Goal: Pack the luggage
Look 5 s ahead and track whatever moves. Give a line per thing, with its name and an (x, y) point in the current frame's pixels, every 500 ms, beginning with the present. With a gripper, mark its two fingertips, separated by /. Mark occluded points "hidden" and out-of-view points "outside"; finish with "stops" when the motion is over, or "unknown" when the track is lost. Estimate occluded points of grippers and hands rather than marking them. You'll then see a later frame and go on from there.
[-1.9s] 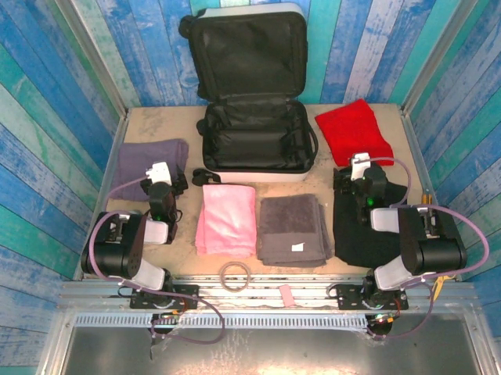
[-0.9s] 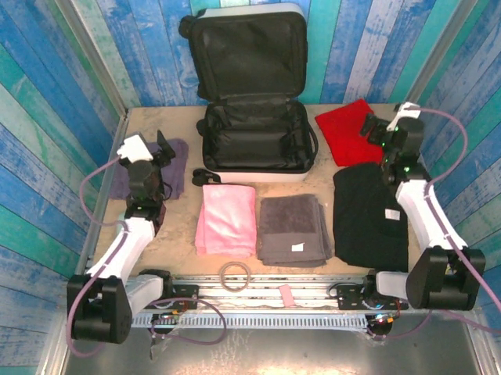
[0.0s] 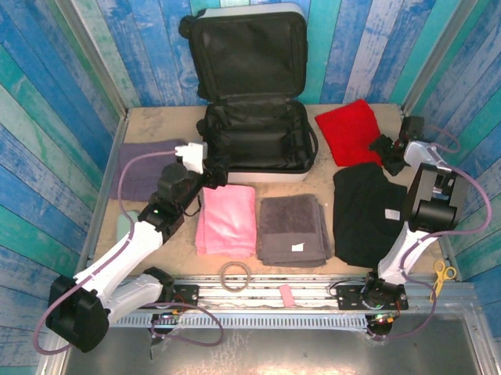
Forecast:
red folded cloth: (354, 135) (354, 135) (353, 134) (344, 129) (341, 127) (344, 131) (345, 136) (346, 139) (344, 143) (345, 145) (349, 151)
robot's left gripper: (203, 151)/(230, 157) (208, 152)/(234, 158) (211, 153)/(236, 160) (225, 157)/(250, 164) (254, 150)/(277, 153) (300, 165)/(315, 151) (321, 151)/(343, 163) (324, 143)/(336, 168) (343, 145)/(350, 171) (341, 154)/(346, 171) (349, 159)/(349, 160)
robot's right gripper: (370, 148)/(385, 166) (371, 151)/(385, 167) (370, 144)/(380, 155) (359, 145)/(361, 148) (359, 122)/(359, 122) (364, 121)/(364, 121) (365, 125)/(365, 126) (363, 128)/(364, 129) (360, 135)/(360, 135) (364, 139)/(364, 139) (365, 144)/(367, 146)

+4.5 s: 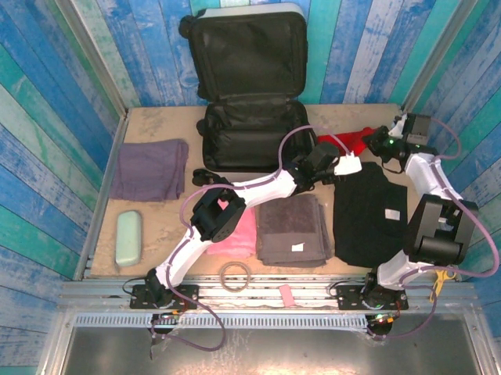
red folded cloth: (345, 145) (349, 151) (353, 157) (353, 161) (352, 163) (352, 165) (351, 165) (350, 165) (351, 149) (346, 109) (298, 100)
robot's left gripper: (341, 154)/(346, 171) (349, 159)/(349, 160) (354, 168)/(354, 169) (353, 183)/(353, 184) (353, 186)/(353, 186) (353, 189)/(354, 190) (353, 196)/(353, 197) (351, 196)/(351, 197) (340, 179)/(347, 203) (252, 128)/(279, 138) (183, 142)/(207, 131)
robot's right gripper: (363, 139)/(364, 139) (365, 144)/(366, 146) (368, 157)/(382, 176) (372, 176)/(379, 199) (368, 184)/(362, 210) (363, 181)/(357, 207) (362, 175)/(358, 199) (353, 172)/(354, 189) (357, 154)/(358, 155) (361, 88)/(362, 89) (292, 84)/(293, 84)

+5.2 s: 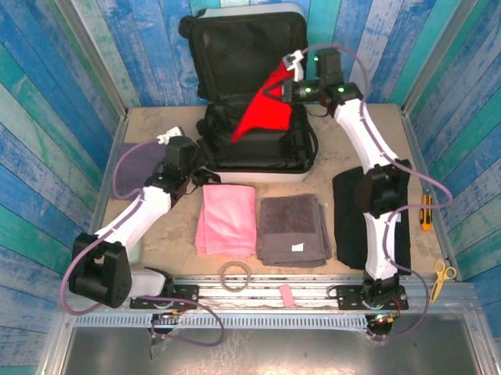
red folded cloth: (268, 107) (243, 123) (252, 143) (259, 145) stops
black folded garment with white label: (370, 221) (370, 221) (370, 221) (370, 221) (370, 221) (370, 221) (370, 221) (370, 221) (370, 221) (370, 221) (360, 203)
robot's left gripper: (182, 154)/(205, 142) (175, 151)/(198, 139) (189, 162)/(211, 156) (184, 158)/(209, 157) (192, 160)/(219, 161) (197, 163)/(222, 163) (199, 166)/(224, 165) (197, 161)/(221, 160) (197, 168)/(220, 168) (209, 177)/(231, 179) (215, 176)/(238, 178)
robot's right gripper: (264, 93)/(265, 93) (241, 111)/(241, 111) (264, 137)/(271, 139) (281, 126)/(300, 126) (287, 116)/(296, 116) (287, 136)/(290, 136) (268, 134)/(279, 133) (302, 114)/(322, 114) (331, 180)/(355, 184) (330, 201)/(353, 206) (331, 185)/(345, 187)

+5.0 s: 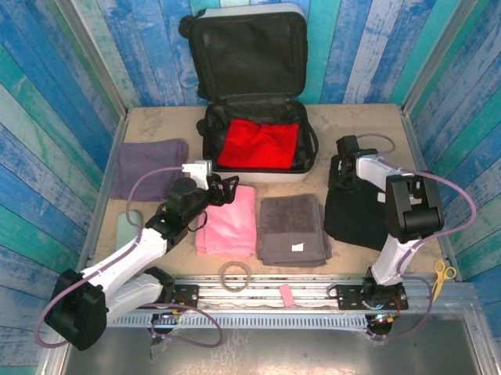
black folded garment with white label: (360, 203) (358, 197) (358, 195) (357, 190) (355, 181) (355, 176) (355, 176) (353, 172) (352, 170) stops
robot's left gripper: (215, 176)/(238, 178) (220, 177)/(243, 179) (222, 173)/(245, 176) (224, 172)/(247, 176) (224, 176)/(246, 180) (226, 178)/(248, 181) (231, 177)/(253, 183) (235, 179)/(257, 186) (267, 176)/(287, 182) (317, 205)/(332, 196) (340, 198)/(360, 218)
robot's right gripper: (331, 185)/(345, 187) (326, 175)/(347, 174) (355, 187)/(380, 201) (352, 210)/(367, 221) (356, 201)/(361, 204) (363, 181)/(385, 191) (374, 207)/(389, 226) (367, 198)/(378, 211) (377, 189)/(378, 190) (376, 180)/(377, 182) (374, 174)/(375, 176)

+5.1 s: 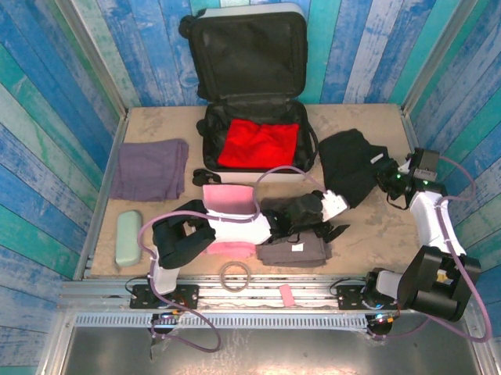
black folded garment with white label: (352, 166) (352, 166) (351, 166) (351, 167) (353, 174) (355, 178) (355, 178) (355, 177) (355, 177) (354, 176) (360, 149)
robot's left gripper: (332, 200)/(348, 226) (350, 200)/(359, 226) (351, 178)/(363, 199) (350, 190)/(350, 191) (348, 206)/(349, 207) (348, 211)/(348, 212) (350, 206)/(351, 207) (351, 205)/(352, 206) (355, 203)/(355, 204) (353, 202)/(353, 203) (320, 169)/(339, 193)
robot's right gripper: (374, 174)/(375, 175) (371, 171)/(372, 172) (368, 171)/(369, 172) (365, 169)/(368, 174) (378, 162)/(390, 181) (369, 190)/(378, 212) (365, 201)/(364, 225) (357, 193)/(356, 218) (360, 196)/(360, 219) (353, 190)/(356, 209) (371, 153)/(372, 155)

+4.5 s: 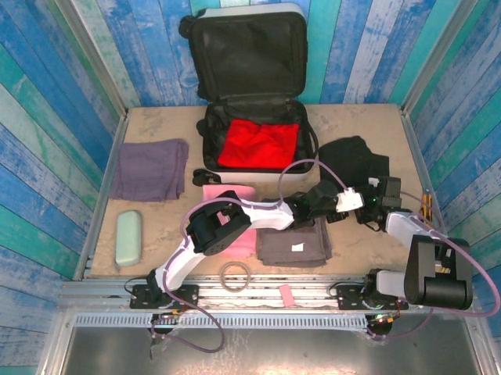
black folded garment with white label: (354, 176) (360, 149) (366, 122) (284, 90) (247, 109) (225, 113) (247, 134) (260, 139) (274, 145) (282, 146) (290, 148)
robot's left gripper: (353, 202)/(353, 203) (322, 171)/(339, 195) (215, 124)/(244, 123) (196, 153)/(214, 139) (206, 154)/(214, 135) (196, 153)/(202, 133) (185, 154)/(196, 135) (212, 145)/(226, 129) (230, 149)/(247, 135) (238, 130)/(259, 125) (251, 142)/(270, 139)
robot's right gripper: (353, 190)/(356, 209) (370, 155)/(372, 157) (360, 90)/(362, 92) (287, 71)/(288, 72) (239, 84)/(240, 85) (223, 87)/(223, 88) (250, 120)/(250, 121) (268, 118)/(269, 119) (291, 135)/(292, 136) (307, 149)/(309, 149) (318, 150)/(321, 150)

